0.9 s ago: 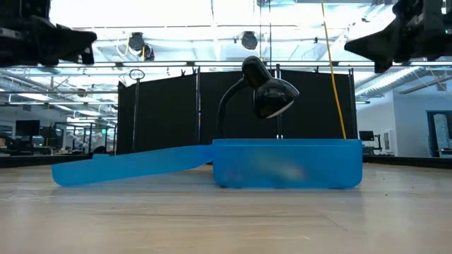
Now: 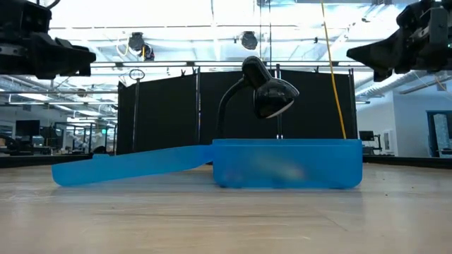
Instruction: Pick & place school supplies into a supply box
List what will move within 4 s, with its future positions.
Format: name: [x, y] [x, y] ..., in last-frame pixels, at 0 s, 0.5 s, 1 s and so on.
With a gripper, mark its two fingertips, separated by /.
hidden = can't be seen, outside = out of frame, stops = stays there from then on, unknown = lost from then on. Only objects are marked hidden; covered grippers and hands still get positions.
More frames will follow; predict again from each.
robot's left gripper: [93, 57]/[93, 57] [101, 58]/[100, 58] [103, 53]/[100, 52] stops

